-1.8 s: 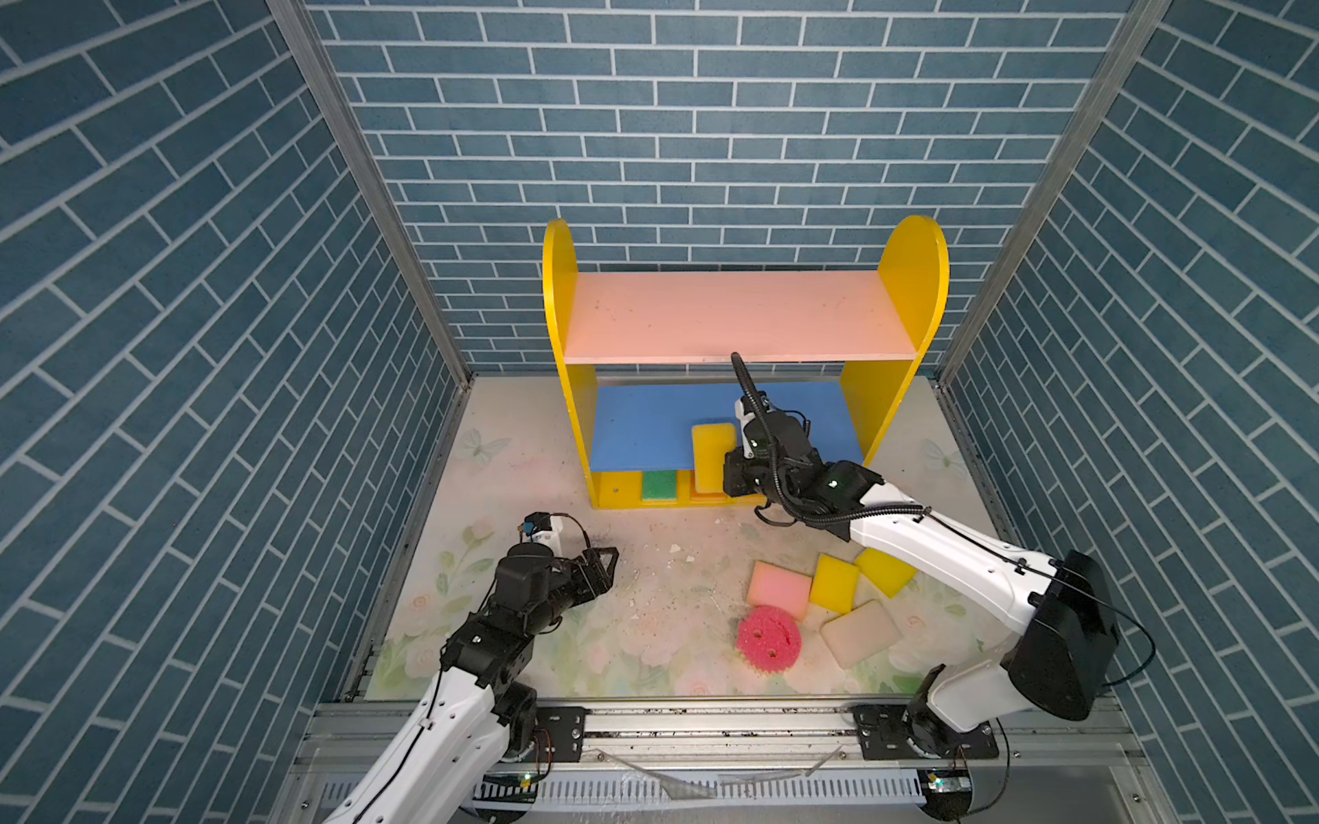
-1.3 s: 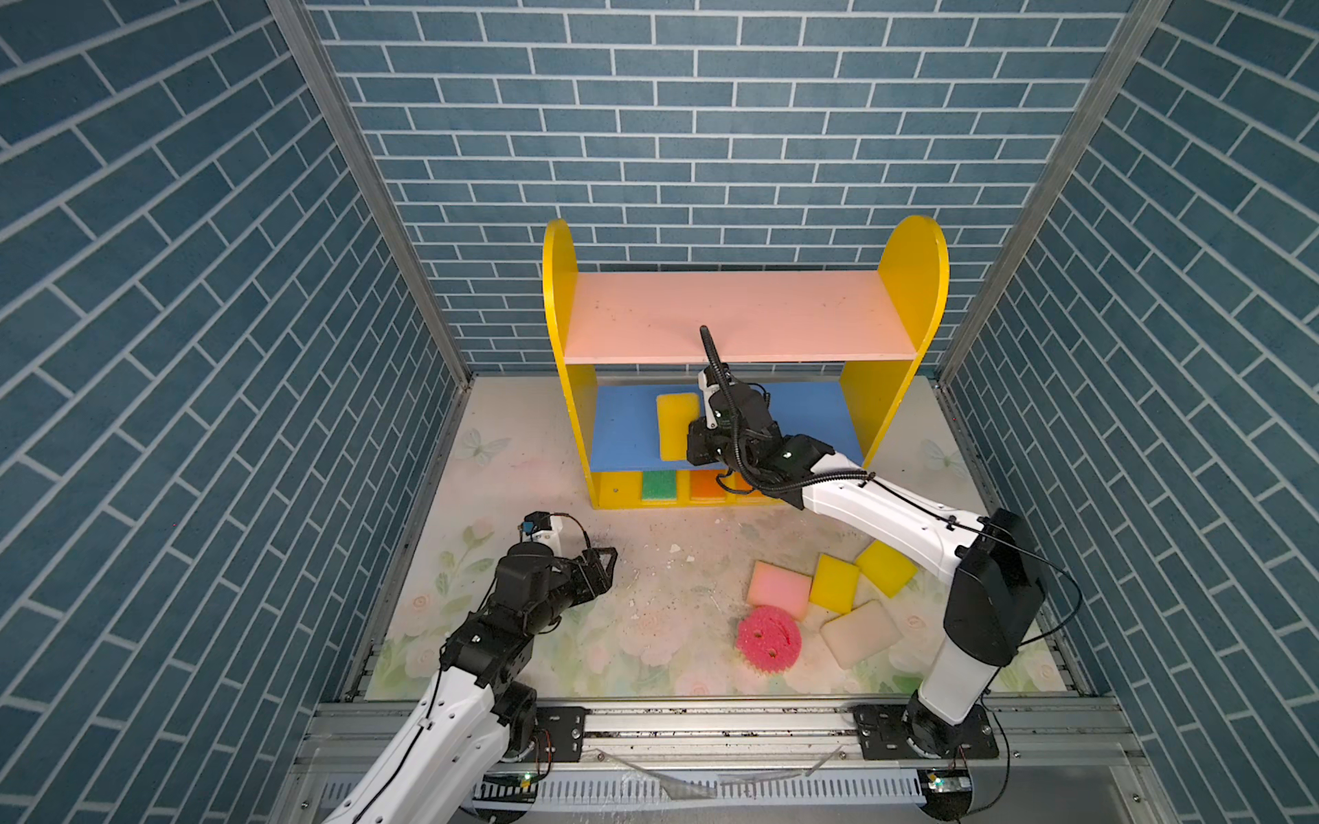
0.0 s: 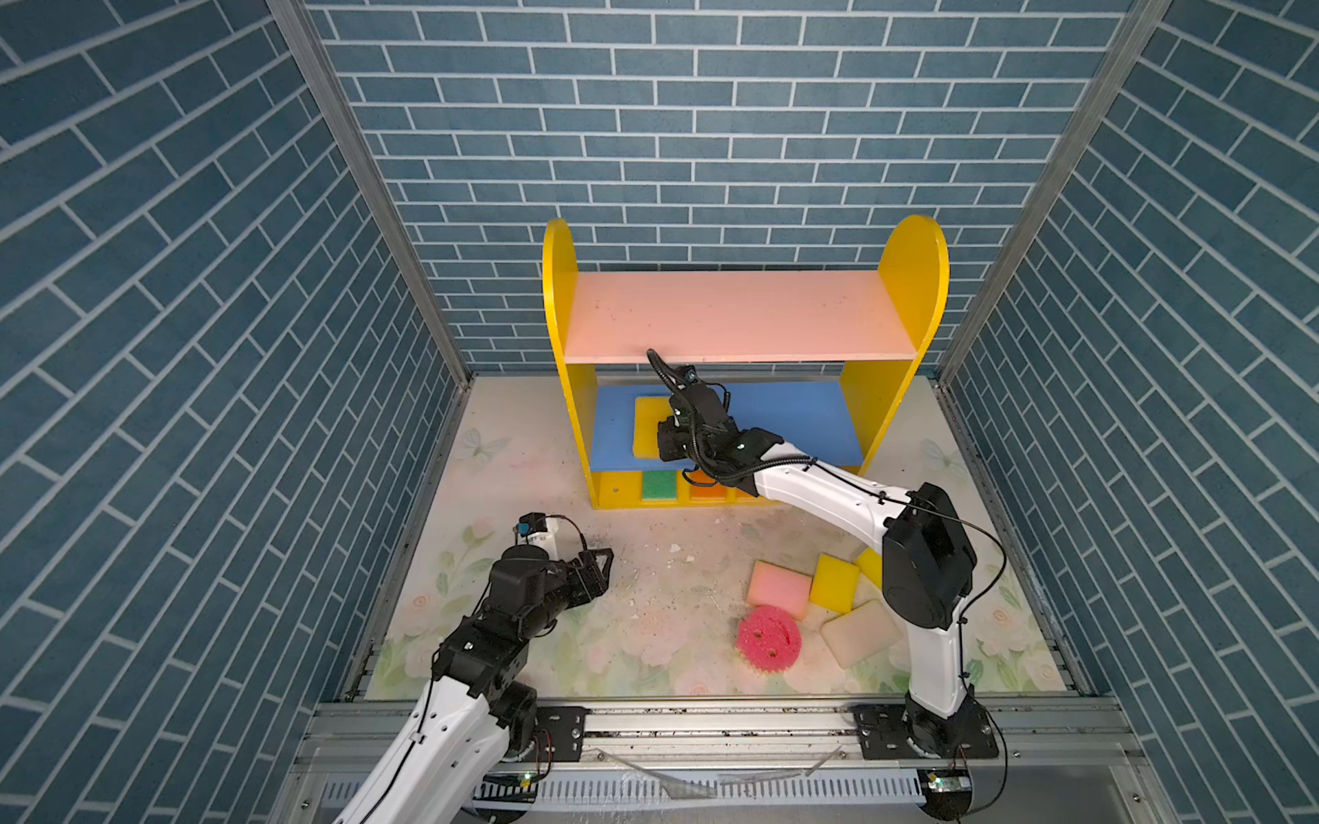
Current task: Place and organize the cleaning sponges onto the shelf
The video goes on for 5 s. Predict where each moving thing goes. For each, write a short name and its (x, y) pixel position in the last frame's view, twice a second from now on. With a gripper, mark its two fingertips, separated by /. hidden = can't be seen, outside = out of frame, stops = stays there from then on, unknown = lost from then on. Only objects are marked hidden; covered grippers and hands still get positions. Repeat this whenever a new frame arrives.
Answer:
robot's right gripper: (666, 424)/(670, 424) (664, 429)/(678, 427) (663, 429)/(680, 427) (661, 422)/(683, 420) (664, 424)/(686, 422) (658, 447)/(663, 446) (662, 459)/(663, 459) (667, 456)/(668, 456) (668, 457)/(669, 457) (674, 450)/(675, 450) (665, 459)/(665, 459)

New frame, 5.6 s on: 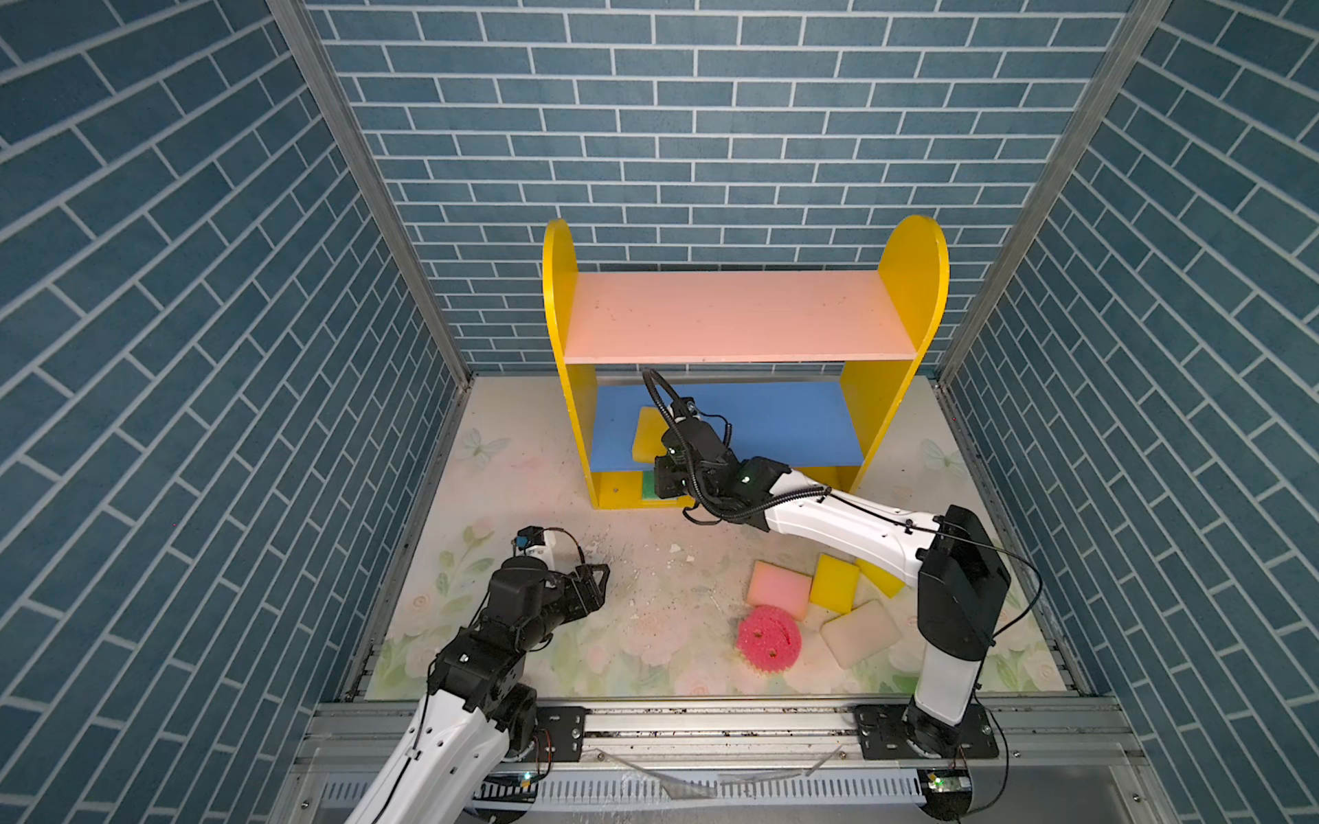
robot's right gripper: (663, 461)/(663, 461) (666, 460)/(667, 460) (667, 460)/(667, 460) (679, 442)/(693, 442) (667, 444)/(681, 445) (666, 443)/(678, 444) (664, 443)/(676, 444) (664, 444)/(678, 445) (681, 442)/(684, 443) (681, 453)/(681, 453) (676, 451)/(676, 451)

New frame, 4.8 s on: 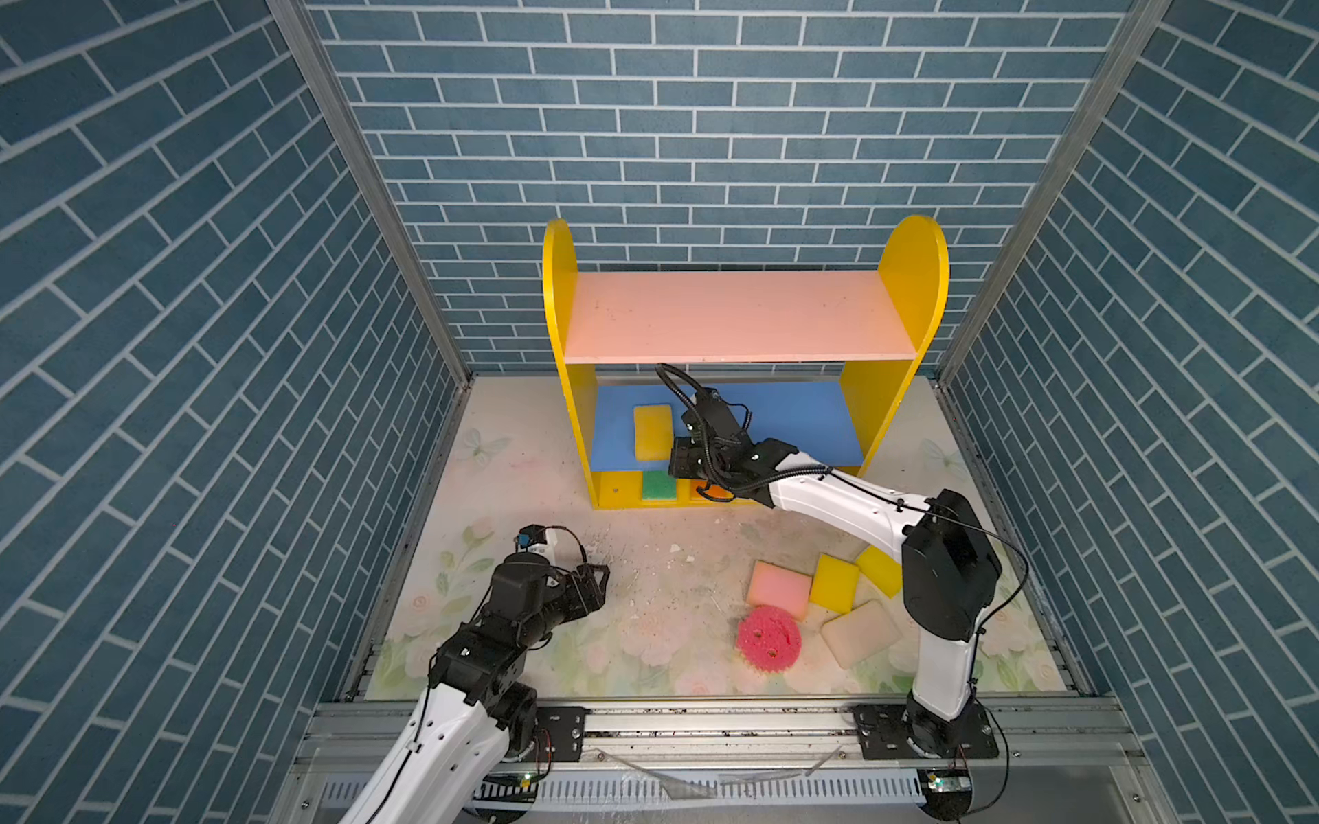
bright yellow sponge: (835, 583) (835, 583) (835, 583) (835, 583) (835, 583) hidden hidden hidden hidden hidden (764, 548)
pink rectangular sponge: (779, 589) (779, 589) (779, 589) (779, 589) (779, 589) (775, 587) (703, 560) (688, 564) stops
robot's right gripper: (678, 452)/(678, 452) (676, 452)/(677, 452) (695, 460)/(695, 460) (769, 514)/(790, 517) (789, 549)/(811, 555) (789, 582)/(809, 590) (715, 551)/(732, 554) (704, 545)/(725, 547) (786, 552)/(806, 559) (762, 544)/(779, 552) (766, 551)/(766, 551)

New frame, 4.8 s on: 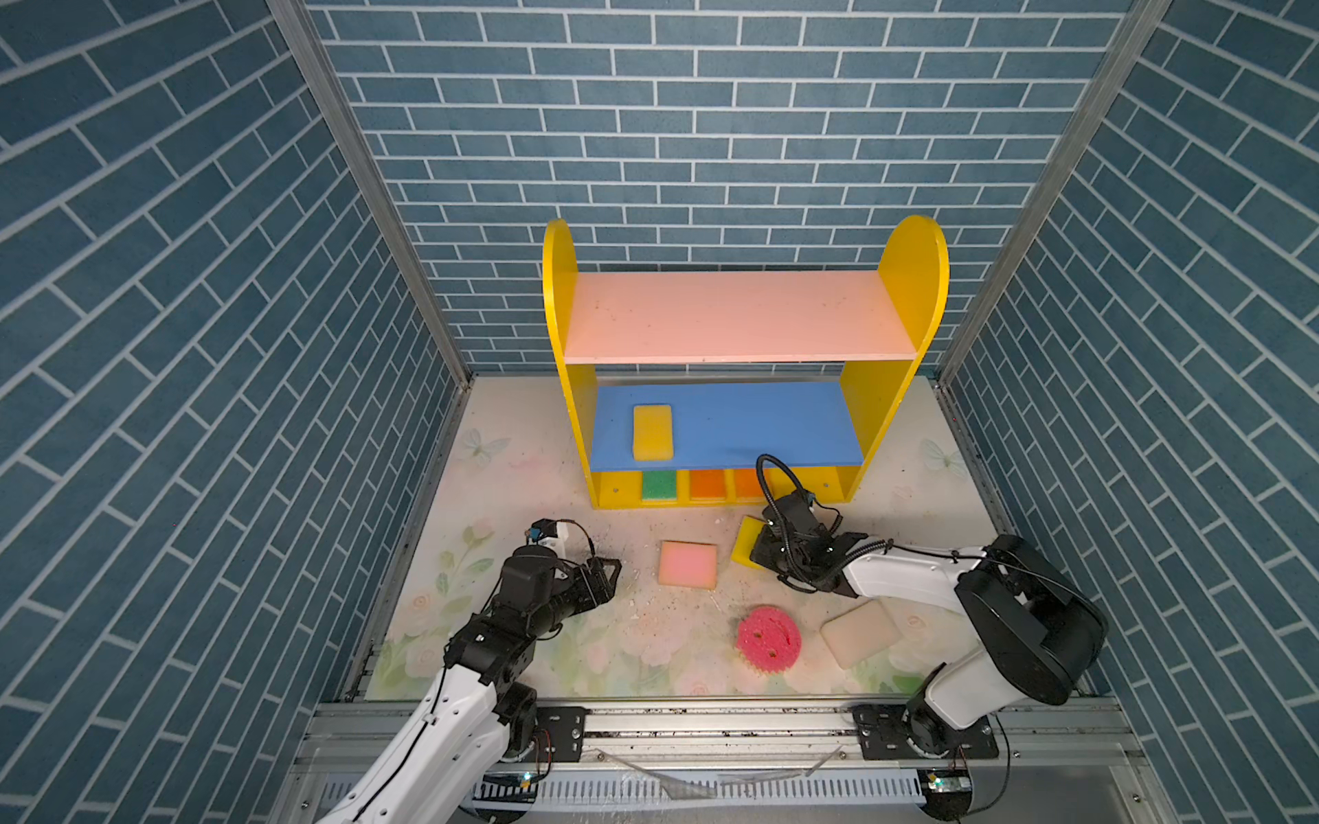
bright yellow sponge: (756, 546) (775, 550) (758, 494) (709, 453) (715, 435) (711, 435) stops
robot's right gripper: (760, 548)/(760, 548) (781, 552)/(782, 553) (767, 498)/(767, 498) (718, 453)/(719, 453) (721, 434)/(722, 434) stops

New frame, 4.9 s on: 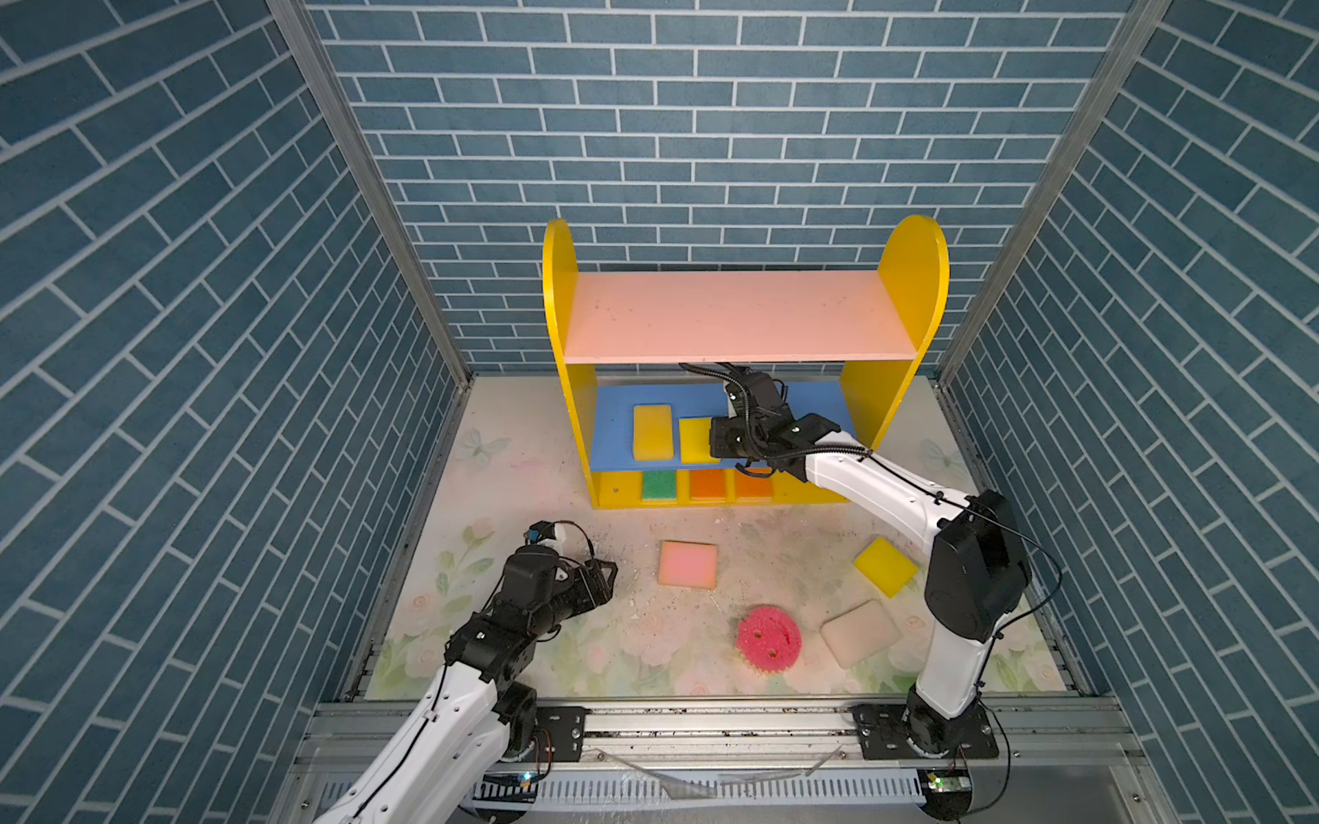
robot's right gripper: (714, 434)/(718, 434) (721, 429)/(728, 429) (718, 424)/(734, 425) (730, 434)/(732, 434) (712, 450)/(712, 450) (705, 459)/(706, 459) (703, 453)/(703, 453) (703, 453)/(703, 453) (716, 488)/(716, 488) (709, 557)/(729, 554) (681, 576)/(701, 571)

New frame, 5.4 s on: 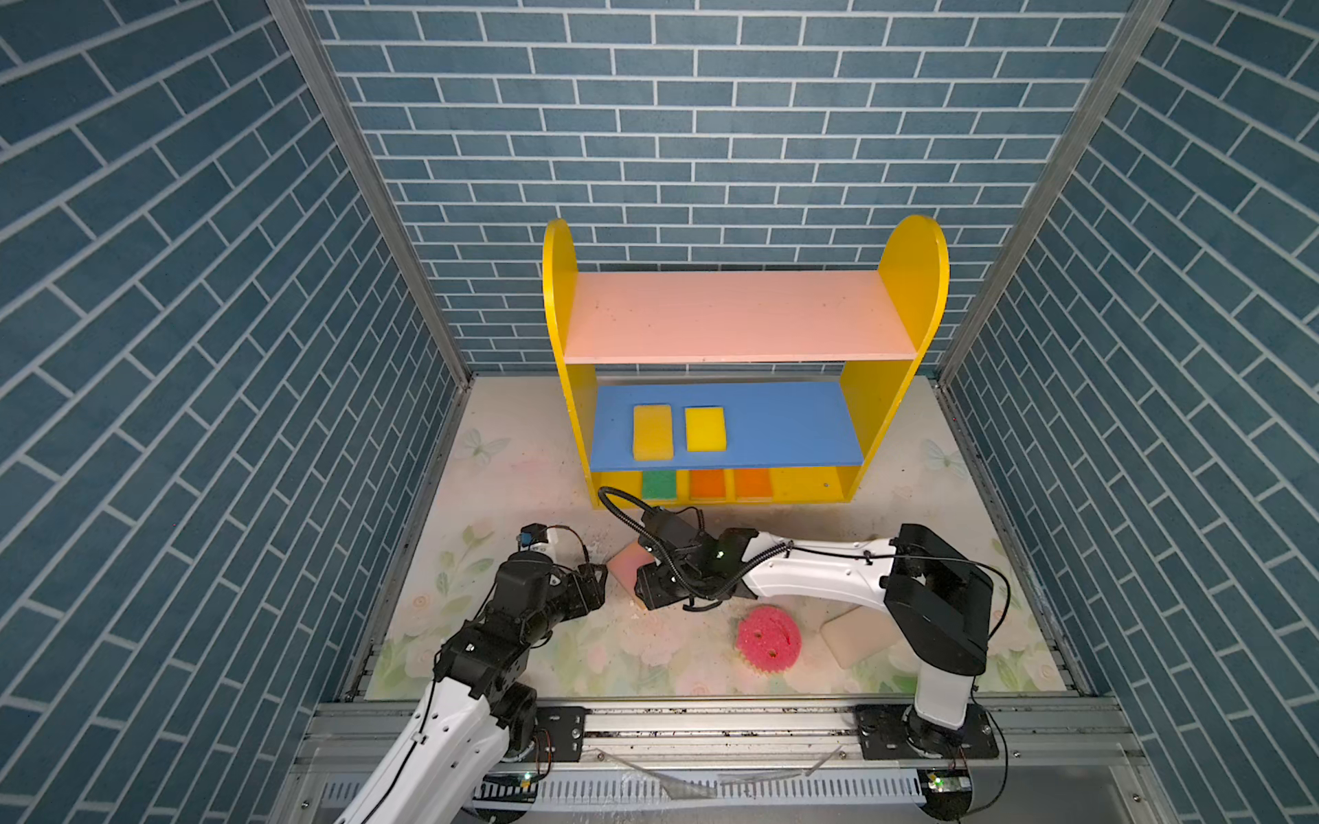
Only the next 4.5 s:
pink rectangular sponge: (639, 573) (639, 573) (641, 574) (640, 576) (650, 556) (692, 511) (757, 474) (779, 448) (771, 437) (765, 432)
robot's right gripper: (637, 591)/(658, 584) (653, 569)/(675, 561) (643, 564)/(664, 557) (647, 569)/(648, 569) (656, 562)/(656, 561) (711, 505)/(711, 505) (790, 467)/(791, 467) (784, 448)/(784, 448) (780, 434)/(780, 434) (775, 429)/(775, 429)

